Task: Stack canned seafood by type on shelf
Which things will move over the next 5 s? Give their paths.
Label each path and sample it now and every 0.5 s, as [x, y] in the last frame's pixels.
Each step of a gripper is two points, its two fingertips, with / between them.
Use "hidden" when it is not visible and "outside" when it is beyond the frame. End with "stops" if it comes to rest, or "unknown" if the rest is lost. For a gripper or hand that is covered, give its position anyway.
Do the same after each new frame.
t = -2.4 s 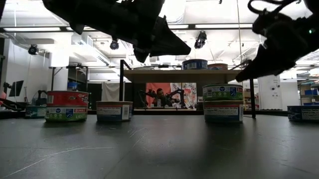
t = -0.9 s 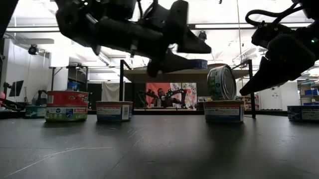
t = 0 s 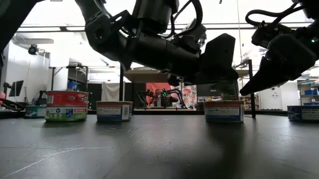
green tuna can: [223, 84] [223, 84] [223, 84] [224, 84] [226, 84] [224, 84] [224, 84] [225, 84] [225, 83] [197, 27] hidden
left gripper: [237, 77]/[212, 82] [224, 84]/[213, 84] [219, 87]/[212, 86] [226, 81]/[210, 82] [233, 76]/[210, 79] [237, 77]/[214, 80] [237, 78]/[214, 80] [232, 80]/[217, 81] [227, 80]/[218, 81] [193, 19]/[183, 26] outside
right gripper: [242, 95]/[240, 91] [242, 95]/[240, 91] [243, 85]/[240, 82] [242, 85]/[239, 82] [241, 85]/[239, 82] [236, 89]/[233, 86] [234, 96]/[231, 93] [234, 98]/[231, 94] [237, 84]/[234, 81] [241, 50]/[239, 46] outside

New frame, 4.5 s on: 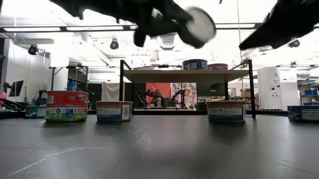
green tuna can: [197, 27] hidden hidden hidden hidden [154, 1] hidden hidden [150, 27] [146, 43] [145, 56]
left gripper: [193, 19]/[183, 26] outside outside outside outside [147, 0]/[145, 1] [144, 0]/[141, 1] [128, 4]/[131, 6] [114, 16]/[114, 24] [111, 25]/[109, 33] [111, 27]/[109, 35]
right gripper: [241, 50]/[239, 46] outside outside outside [163, 3]/[165, 0] [156, 3]/[158, 0] outside outside [153, 33]/[157, 24] [150, 48]/[153, 39] [150, 61]/[152, 51]

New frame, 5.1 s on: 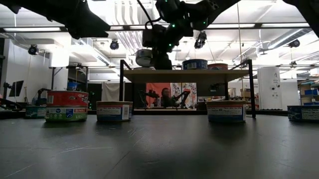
left gripper: [111, 27]/[109, 36] [113, 34]/[111, 41] [114, 35]/[112, 42] [114, 35]/[112, 42] [114, 35]/[112, 42] [114, 35]/[112, 42] [114, 35]/[112, 42] [114, 35]/[112, 42] [114, 35]/[112, 42] [114, 33]/[112, 41] [115, 30]/[113, 39]
right gripper: [151, 63]/[152, 53] [151, 63]/[152, 53] [151, 64]/[152, 55] [151, 64]/[152, 55] [151, 65]/[151, 54] [149, 63]/[150, 53] [146, 60]/[149, 52] [144, 59]/[147, 52] [143, 60]/[146, 54] [141, 62]/[145, 56] [142, 63]/[145, 57]

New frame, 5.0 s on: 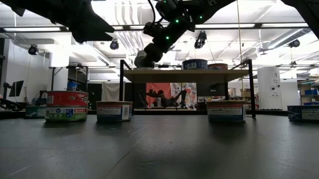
left gripper: [115, 30]/[113, 39] [115, 30]/[113, 39] [117, 33]/[115, 41] [118, 35]/[116, 43] [118, 34]/[117, 42] [119, 34]/[117, 42] [118, 33]/[117, 45] [122, 32]/[121, 47] [133, 33]/[131, 49] [136, 42]/[133, 57] [134, 57]/[131, 69]
right gripper: [142, 63]/[145, 57] [142, 64]/[145, 57] [141, 64]/[145, 59] [141, 65]/[145, 61] [142, 65]/[145, 62] [143, 62]/[145, 60] [156, 42]/[154, 38] [174, 28]/[169, 24] [195, 30]/[193, 26] [219, 40]/[217, 38] [243, 57]/[240, 54]

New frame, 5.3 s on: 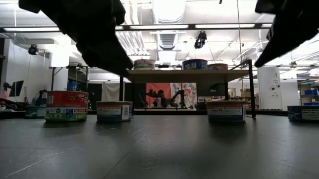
red seafood can: [68, 98] [68, 98] [68, 98] [68, 98] [68, 98] [68, 97] [69, 97] [70, 95] [71, 93] [70, 95] [70, 96]
left gripper: [133, 66]/[129, 76] [77, 72]/[74, 73] [62, 92]/[54, 96] [65, 87]/[59, 90] [69, 82]/[63, 84] [68, 83]/[62, 85] [67, 84]/[59, 86] [69, 80]/[63, 81] [71, 76]/[66, 77] [63, 73]/[58, 75] [59, 70]/[54, 72]
right gripper: [258, 67]/[255, 65] [251, 66]/[248, 63] [244, 60]/[241, 56] [244, 59]/[241, 56] [243, 59]/[240, 55] [243, 59]/[240, 56] [244, 61]/[241, 58] [245, 64]/[242, 60] [246, 66]/[243, 63] [230, 48]/[228, 44] [194, 39]/[192, 34]

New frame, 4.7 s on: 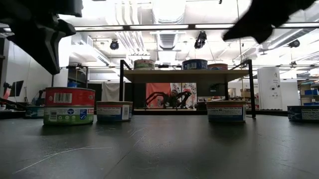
red seafood can: [70, 96] [70, 96] [70, 96] [70, 96] [79, 95] [83, 92] [92, 80] [100, 84] [107, 99] [114, 114] [116, 117]
green Bumble Bee tuna can: [68, 115] [68, 115] [68, 115] [68, 115] [78, 115] stops
left gripper: [60, 72]/[54, 75] [59, 68]/[54, 71] [49, 83]/[45, 87] [48, 97]/[44, 99] [57, 91]/[54, 94] [63, 80]/[59, 84] [75, 64]/[71, 68] [80, 64]/[77, 67] [80, 73]/[77, 76] [80, 82]/[78, 85] [86, 92]/[83, 96]
right gripper: [224, 41]/[222, 37] [173, 38]/[171, 31] [125, 57]/[123, 51] [106, 95]/[103, 90] [102, 103]/[99, 99] [105, 104]/[102, 100] [115, 98]/[112, 94] [128, 97]/[125, 93] [141, 101]/[138, 97] [154, 104]/[152, 101] [160, 95]/[158, 90]

